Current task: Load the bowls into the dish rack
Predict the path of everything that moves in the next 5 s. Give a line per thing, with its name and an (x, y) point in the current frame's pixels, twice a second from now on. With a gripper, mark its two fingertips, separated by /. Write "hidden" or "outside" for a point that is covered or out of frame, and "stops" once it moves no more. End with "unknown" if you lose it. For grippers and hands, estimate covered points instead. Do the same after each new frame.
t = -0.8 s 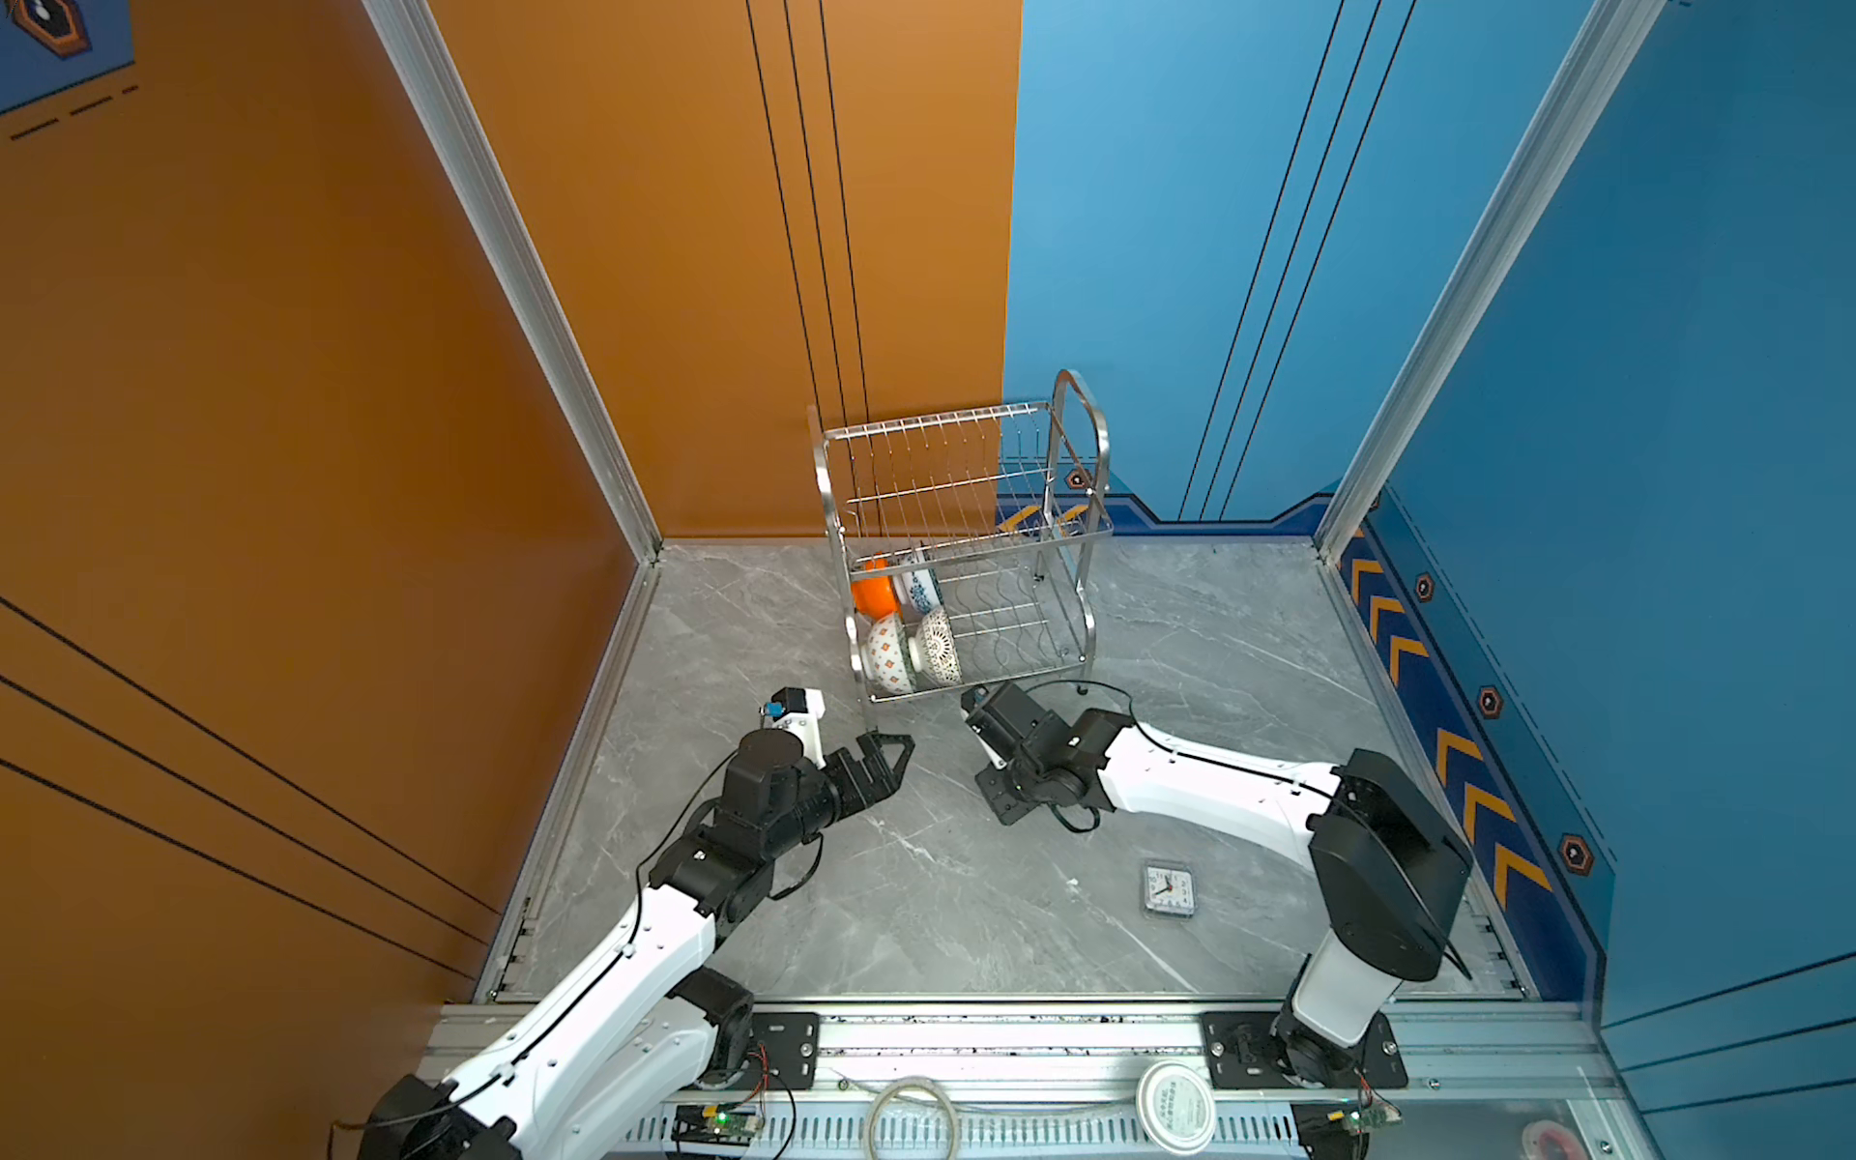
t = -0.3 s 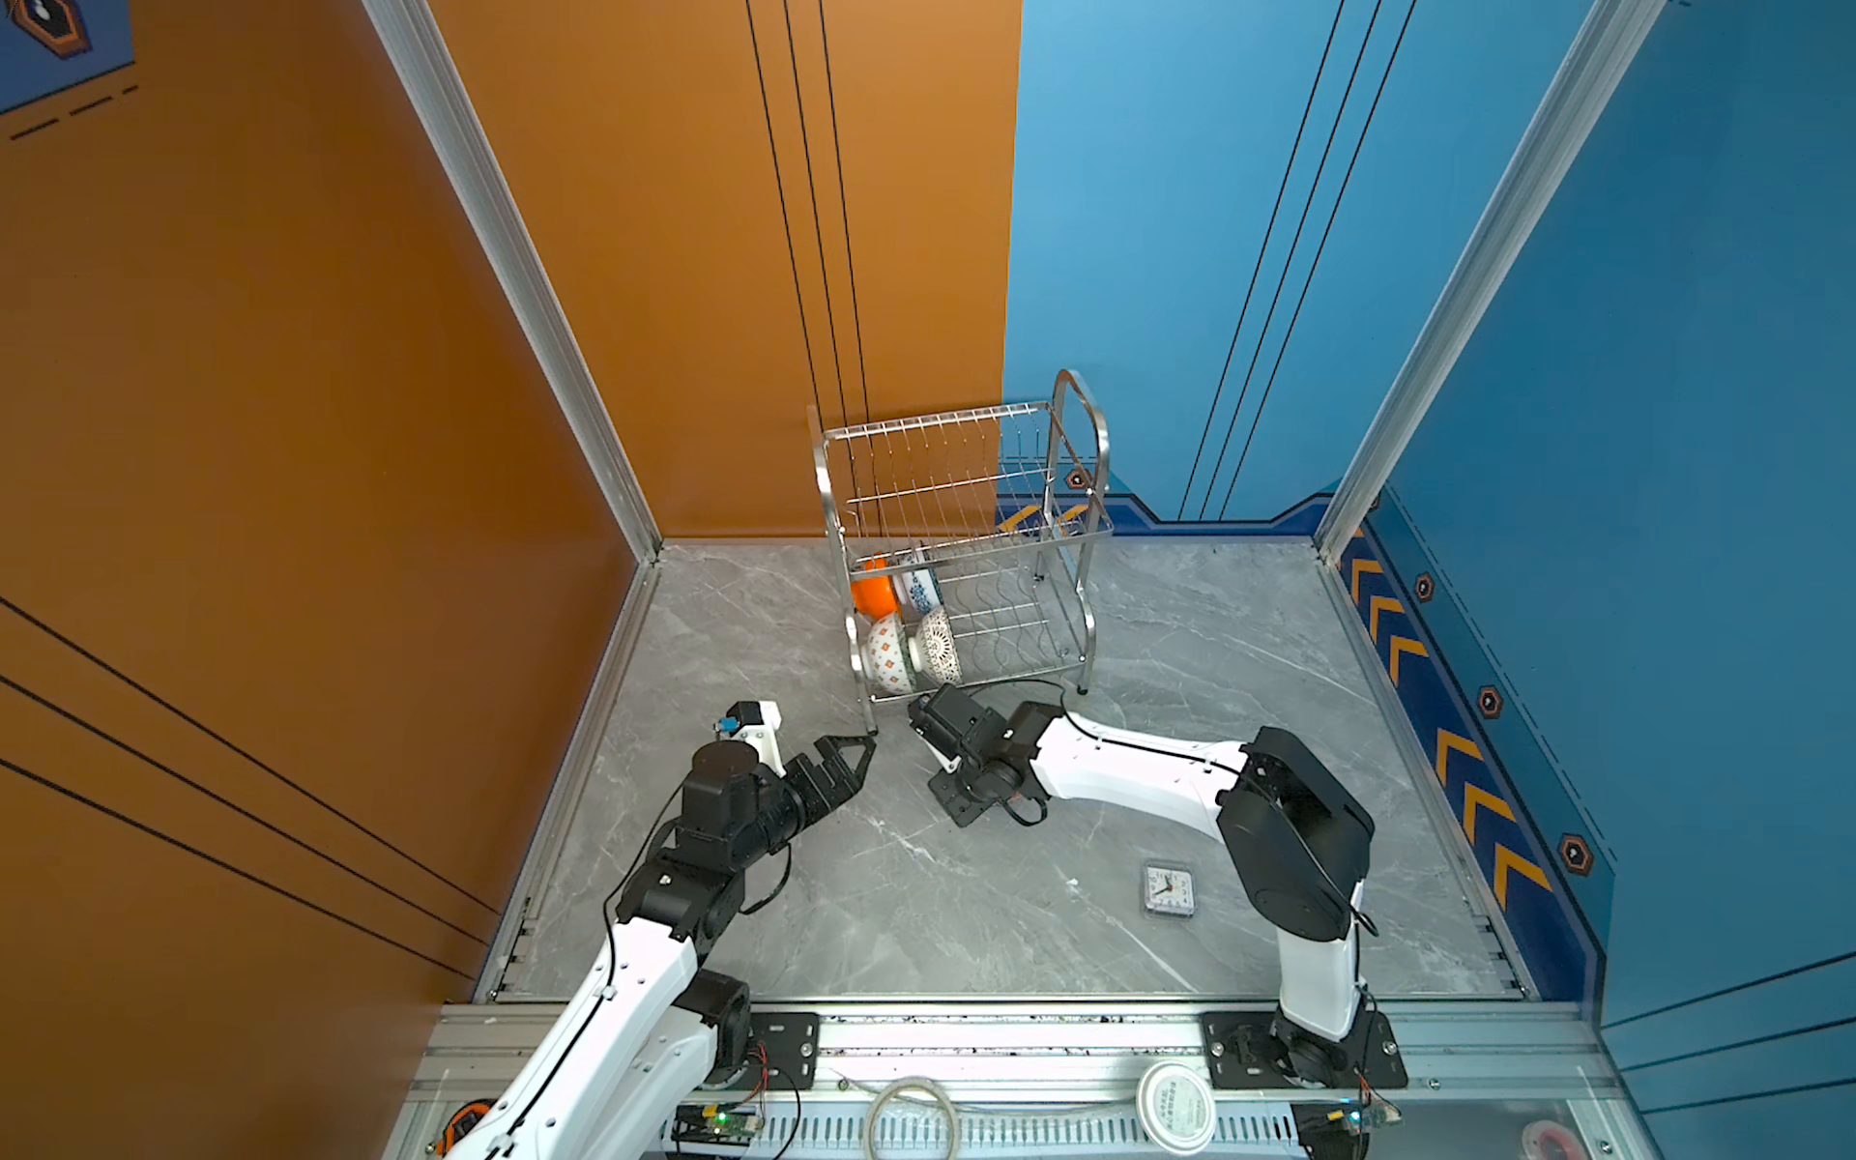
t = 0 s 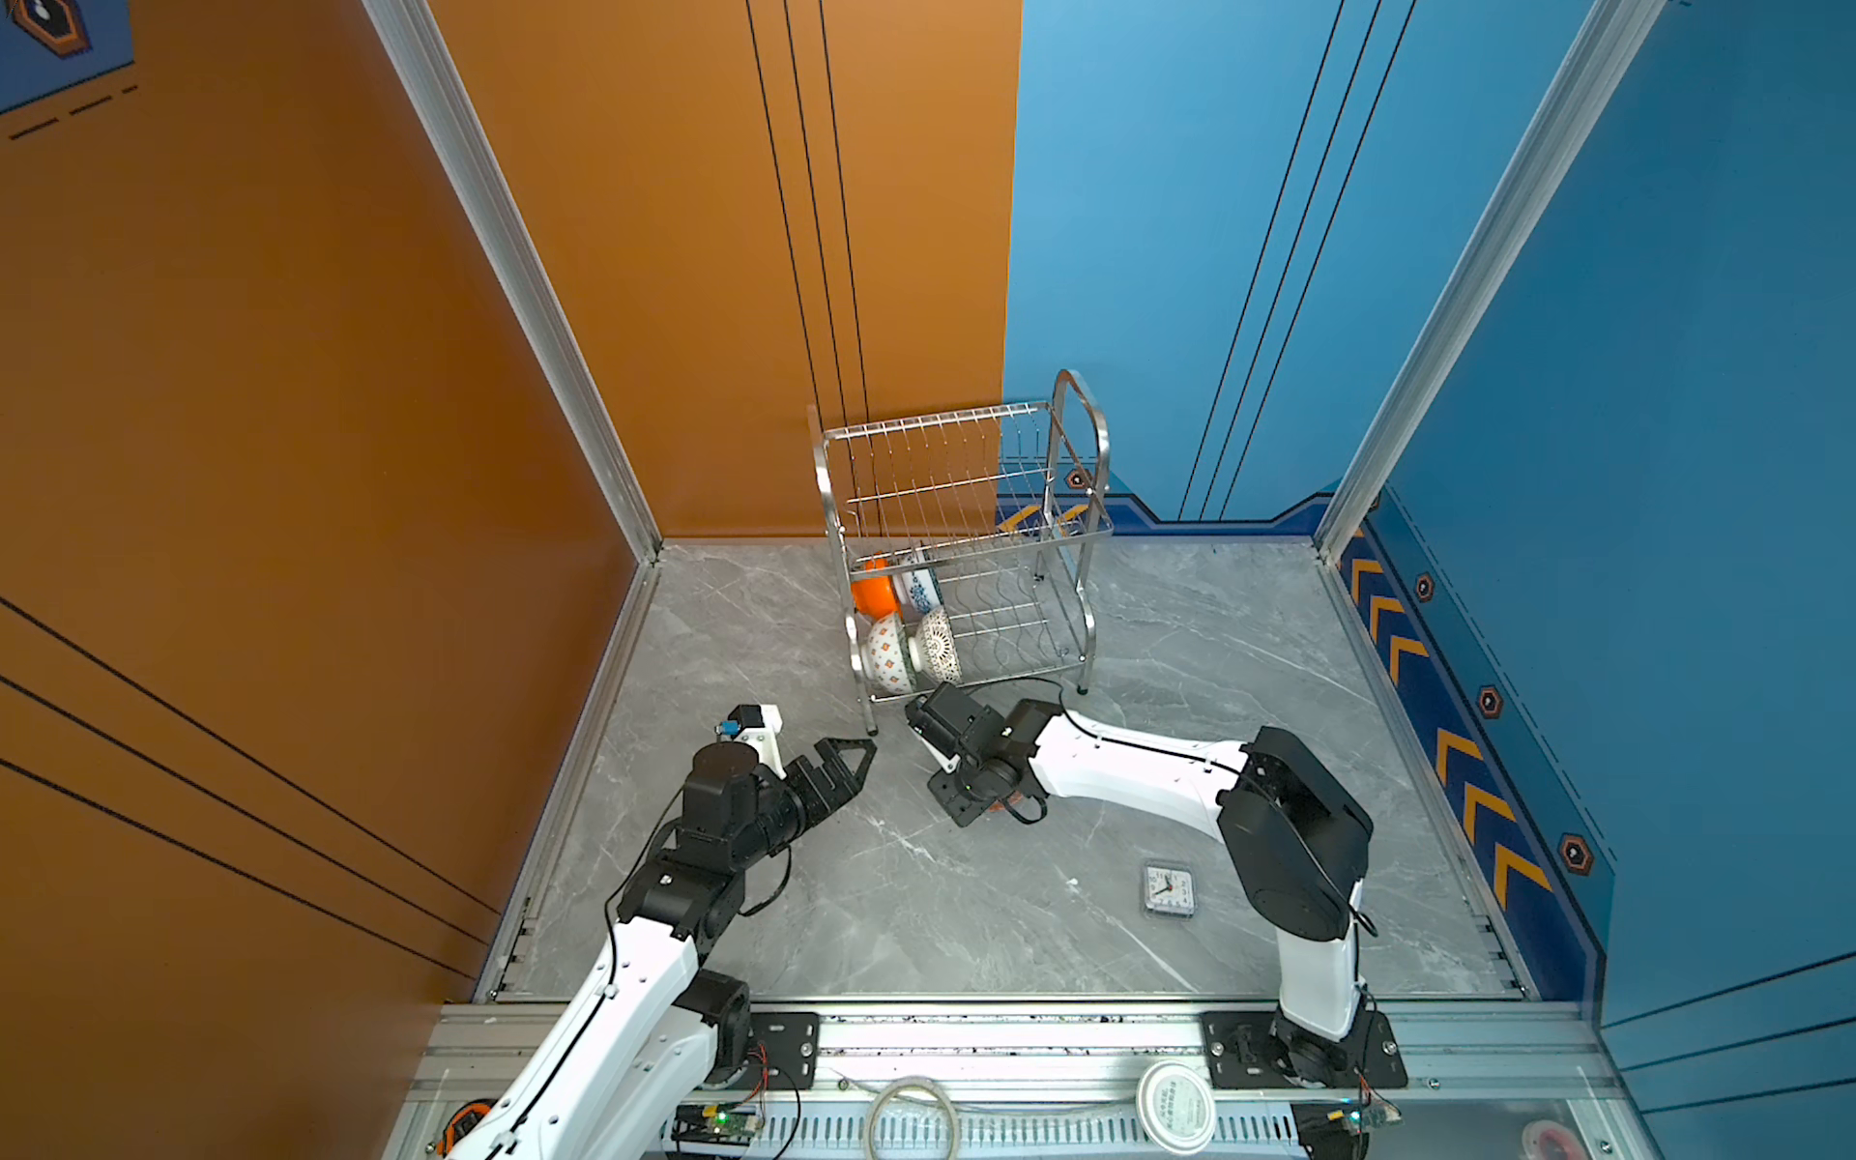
blue and white patterned bowl: hidden hidden hidden hidden hidden (1008, 674) (995, 637) (980, 633) stops
robot's right gripper: (949, 798)/(970, 780) (944, 802)/(980, 768) (961, 826)/(989, 796) (970, 828)/(985, 811) (966, 790)/(968, 788) (997, 679)/(999, 679) (987, 632)/(988, 632) (979, 624)/(979, 625) stops

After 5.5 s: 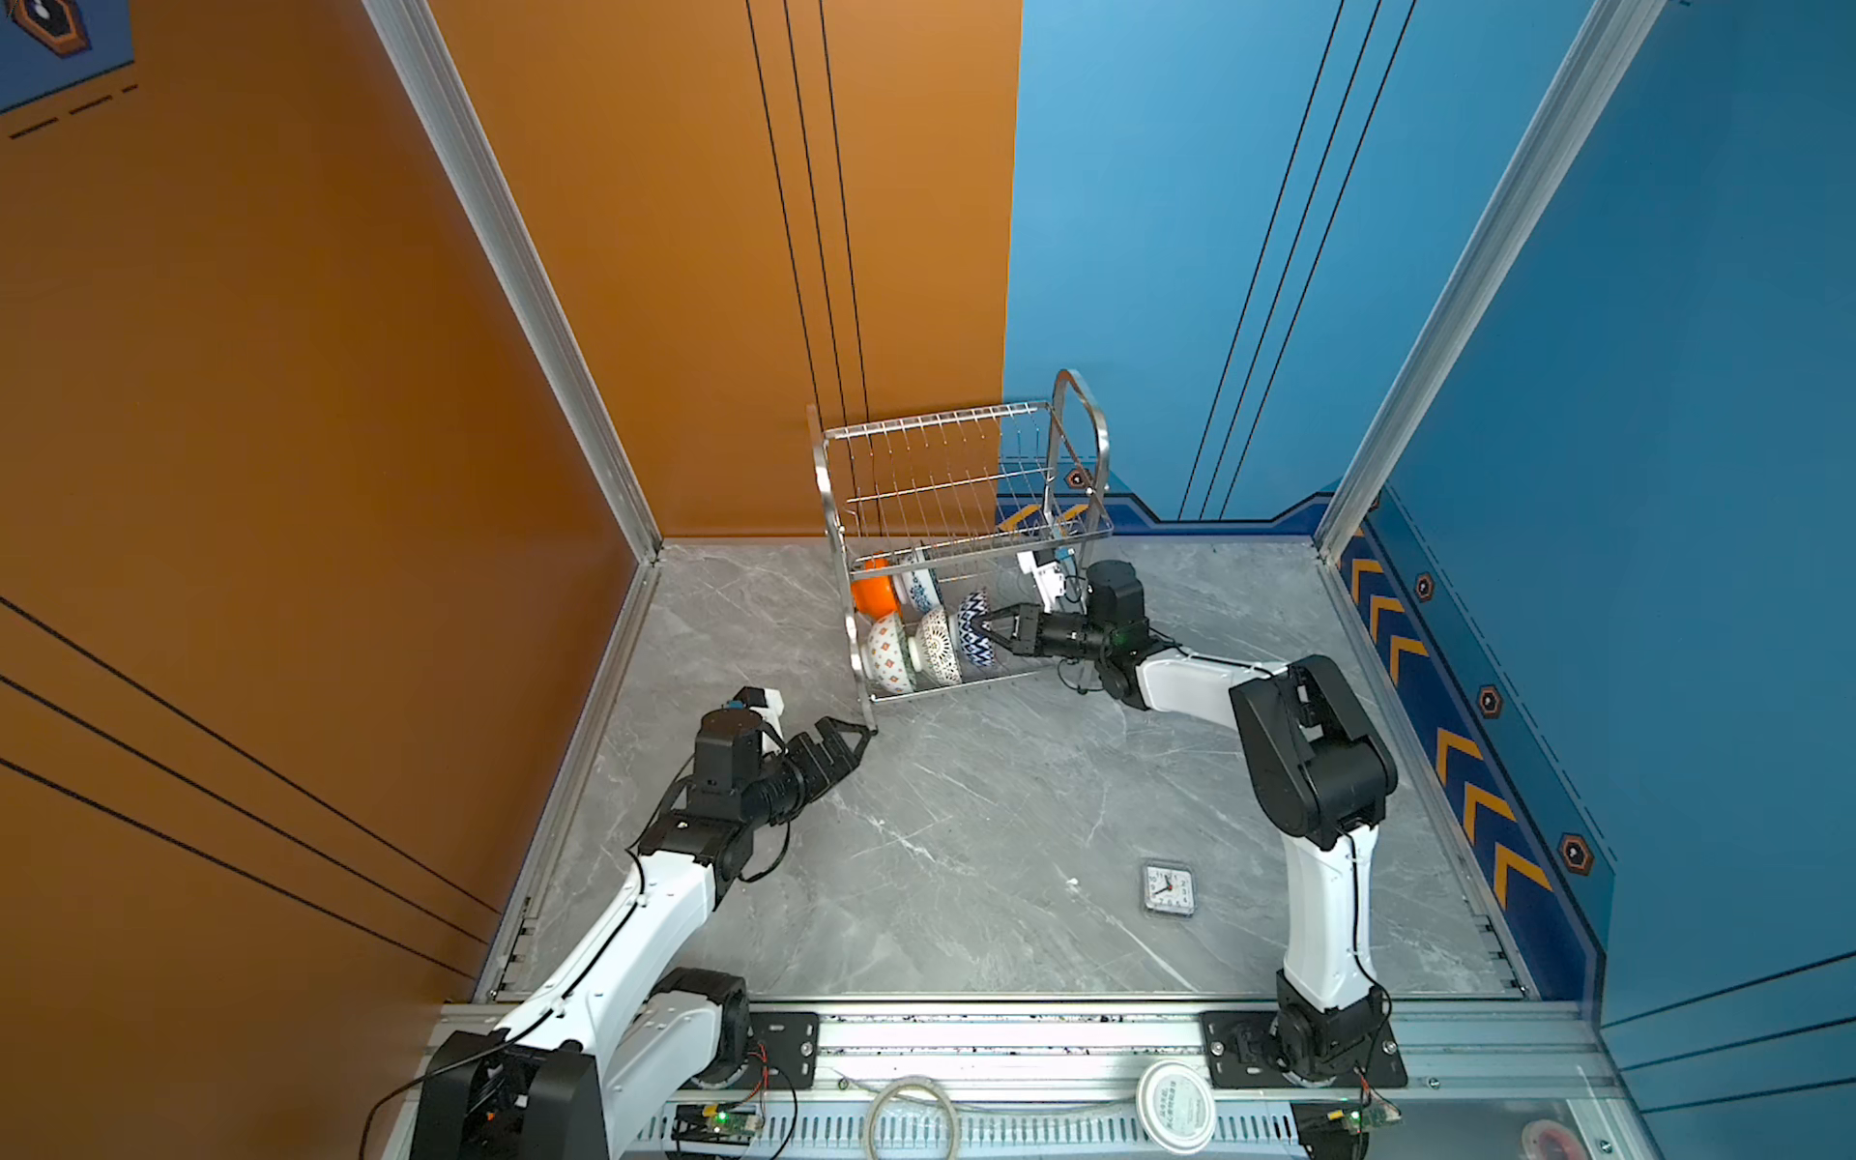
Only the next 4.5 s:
robot's left gripper: (825, 764)/(867, 730) (825, 764)/(867, 730) (825, 763)/(867, 730) (825, 762)/(867, 729) (824, 759)/(866, 726) (795, 727)/(845, 700) (685, 726)/(759, 702) (693, 714)/(763, 700) (722, 693)/(790, 690) (722, 693)/(791, 690)
robot's right gripper: (974, 624)/(975, 625) (979, 631)/(979, 631) (981, 636)/(982, 636) (980, 654)/(988, 654) (984, 649)/(1004, 648) (1011, 663)/(1050, 657) (1216, 661)/(1289, 686) (1211, 711)/(1289, 721) (1230, 692)/(1305, 709) (1222, 688)/(1295, 703)

